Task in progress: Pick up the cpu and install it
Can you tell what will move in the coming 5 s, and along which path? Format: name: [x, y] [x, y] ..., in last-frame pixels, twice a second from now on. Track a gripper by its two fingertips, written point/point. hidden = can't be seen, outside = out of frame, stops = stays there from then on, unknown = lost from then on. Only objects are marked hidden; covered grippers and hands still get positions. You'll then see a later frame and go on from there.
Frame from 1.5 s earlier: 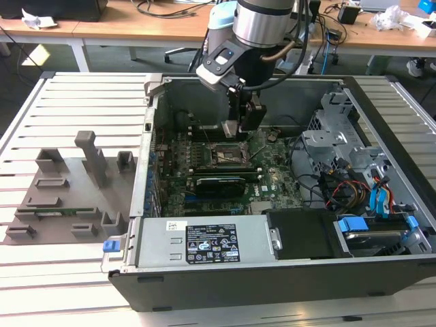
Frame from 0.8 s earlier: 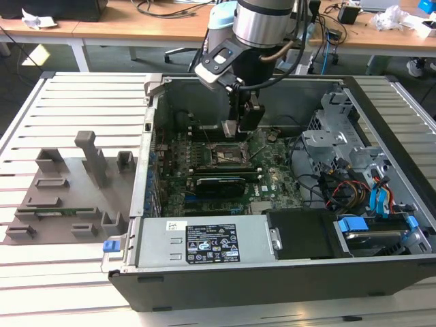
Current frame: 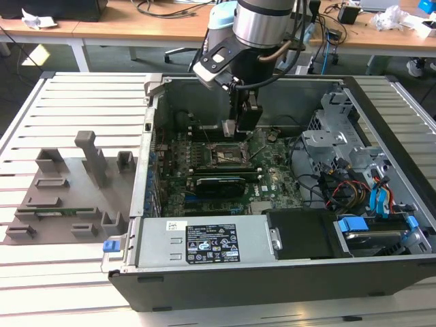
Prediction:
silver square CPU: [234, 128] [234, 128] [234, 128] [233, 128] [232, 128] [232, 129] [231, 129] [229, 130] stops
gripper: [238, 139]/[234, 124] [237, 139]/[234, 124] [240, 140]/[237, 124] [240, 140]/[237, 124] [239, 140]/[236, 124] [236, 140]/[233, 125] [233, 141]/[230, 125] [231, 141]/[228, 126] stops

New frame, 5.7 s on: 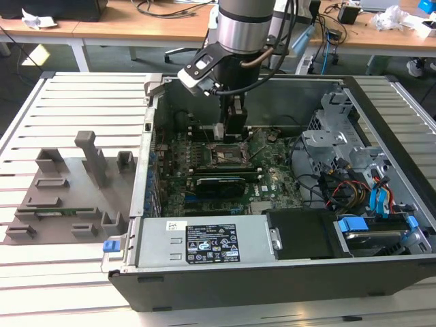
silver square CPU: [225, 131] [224, 132] [224, 132] [224, 133] [224, 133] [224, 134] [225, 134] [225, 135] [224, 138] stops
gripper: [228, 143]/[225, 127] [227, 143]/[224, 128] [227, 143]/[224, 128] [226, 144]/[223, 129] [225, 145]/[223, 130] [227, 144]/[223, 130] [228, 144]/[224, 129] [228, 145]/[224, 131] [227, 147]/[224, 133] stops

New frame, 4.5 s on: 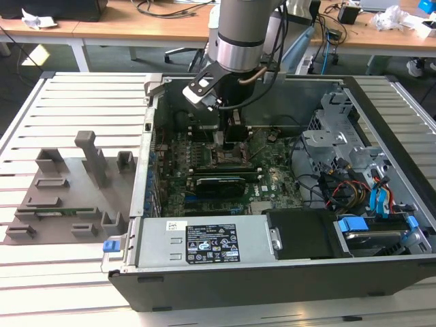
silver square CPU: [224, 139] [224, 141] [224, 142] [224, 143] [224, 144] [224, 145] [224, 146] [227, 150] stops
gripper: [227, 149]/[224, 135] [227, 150]/[223, 136] [227, 151]/[223, 137] [226, 152]/[223, 138] [226, 153]/[223, 139] [226, 153]/[223, 139] [227, 154]/[223, 141] [227, 157]/[224, 143] [229, 162]/[227, 148] [230, 162]/[227, 146] [230, 156]/[227, 141]

